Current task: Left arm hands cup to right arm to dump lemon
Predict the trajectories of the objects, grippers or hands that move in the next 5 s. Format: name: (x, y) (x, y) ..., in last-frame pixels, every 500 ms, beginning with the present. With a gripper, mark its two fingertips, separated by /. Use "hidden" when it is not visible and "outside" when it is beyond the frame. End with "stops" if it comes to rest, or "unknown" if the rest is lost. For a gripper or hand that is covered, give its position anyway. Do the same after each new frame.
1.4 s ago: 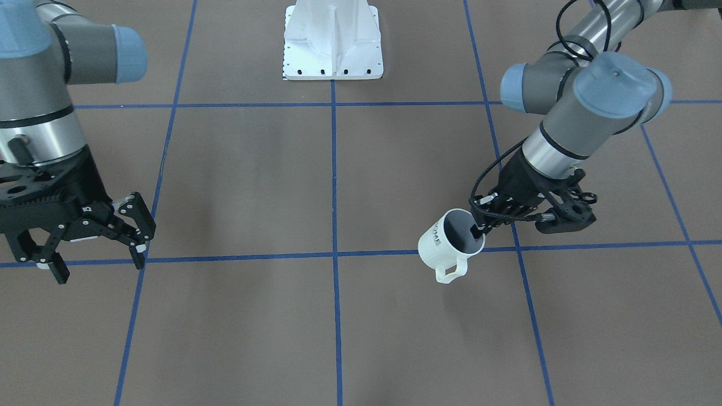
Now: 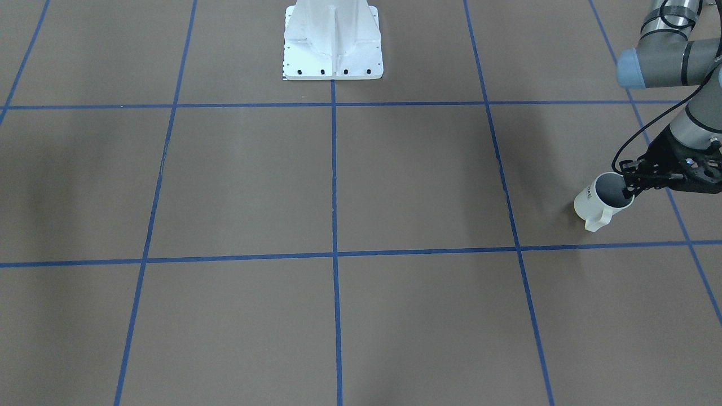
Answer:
robot's left gripper: (624, 197)/(623, 197) (637, 193)/(617, 191) outside/(682, 180) outside outside outside outside stops

